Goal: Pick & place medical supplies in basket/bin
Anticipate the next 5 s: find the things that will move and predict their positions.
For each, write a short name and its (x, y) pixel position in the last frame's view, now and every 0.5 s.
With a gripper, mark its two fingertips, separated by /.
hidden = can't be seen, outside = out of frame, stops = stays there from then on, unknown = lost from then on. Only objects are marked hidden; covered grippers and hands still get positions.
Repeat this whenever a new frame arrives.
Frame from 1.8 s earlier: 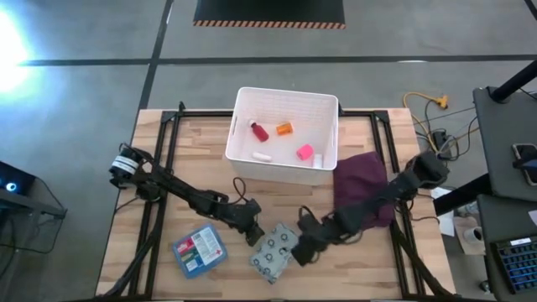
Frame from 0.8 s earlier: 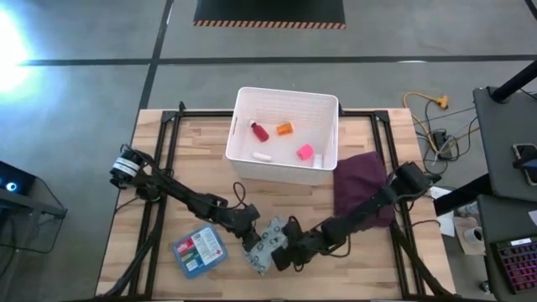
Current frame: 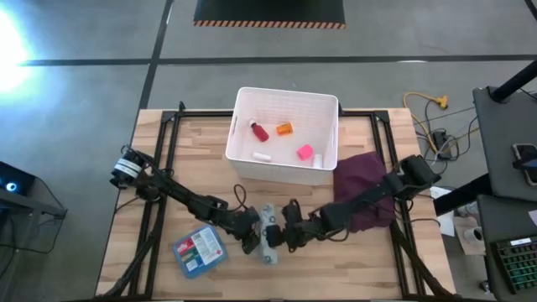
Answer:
grey patterned pouch: (268, 234) (271, 233) (270, 232) (266, 230) (262, 229) (273, 169) (286, 144) (290, 152) stops
robot's left gripper: (260, 242)/(260, 242) (262, 238)/(262, 238) (262, 237)/(262, 238) (262, 236)/(262, 236) (249, 220)/(249, 220) (229, 213)/(229, 213) (226, 210)/(226, 210) (213, 215)/(214, 220) (187, 223)/(187, 224) (177, 230)/(177, 230) (189, 249)/(189, 249)
robot's right gripper: (268, 240)/(276, 239) (270, 235)/(280, 233) (268, 234)/(284, 231) (267, 240)/(280, 235) (267, 239)/(273, 236) (260, 193)/(268, 187) (276, 121)/(287, 117) (277, 151)/(287, 137) (273, 233)/(279, 223) (248, 265)/(251, 262) (226, 281)/(229, 278)

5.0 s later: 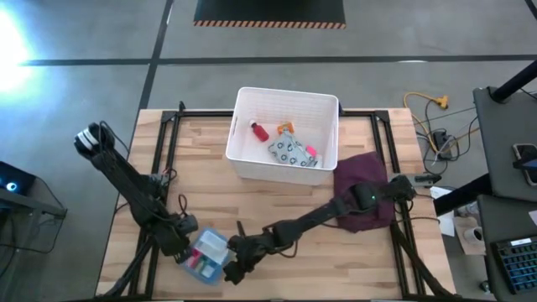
blue first aid kit: (207, 255) (213, 255) (219, 254) (225, 254) (223, 255) (222, 256) (221, 256) (221, 255) (220, 255) (216, 253) (211, 255)
robot's left gripper: (189, 249)/(189, 249) (200, 254)/(200, 254) (214, 244)/(215, 246) (212, 243)/(215, 250) (213, 237)/(215, 244) (218, 245)/(221, 251) (212, 241)/(216, 248) (213, 241)/(218, 248) (213, 238)/(218, 244) (211, 238)/(216, 244) (204, 244)/(210, 251)
robot's right gripper: (226, 281)/(229, 278) (237, 265)/(241, 261) (245, 263)/(249, 259) (244, 260)/(248, 256) (244, 258)/(247, 255) (244, 256)/(247, 253) (240, 255)/(243, 253) (237, 253)/(241, 250) (237, 253)/(240, 251) (235, 253)/(238, 251) (229, 253)/(232, 251)

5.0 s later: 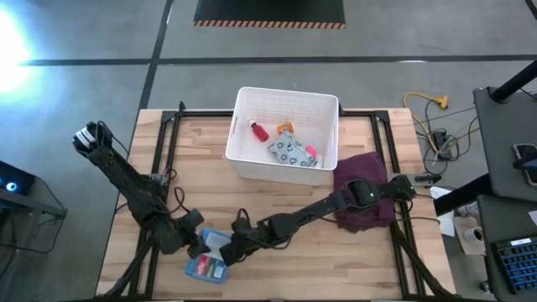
blue first aid kit: (211, 255) (213, 241) (221, 210) (250, 133) (274, 121) (260, 154) stops
robot's left gripper: (204, 244)/(210, 251) (205, 246)/(209, 251) (210, 200)/(213, 209) (239, 114)/(242, 119) (266, 106)/(271, 108) (248, 116)/(252, 126) (216, 157)/(211, 167) (200, 162)/(191, 175) (191, 159)/(186, 174) (207, 166)/(204, 180) (213, 168)/(213, 181)
robot's right gripper: (229, 253)/(232, 251) (235, 257)/(240, 254) (284, 255)/(289, 251) (293, 250)/(298, 248) (309, 237)/(314, 236) (309, 215)/(313, 213) (284, 189)/(285, 186) (310, 186)/(310, 183) (338, 171)/(337, 168) (356, 173)/(354, 169) (348, 172)/(347, 169)

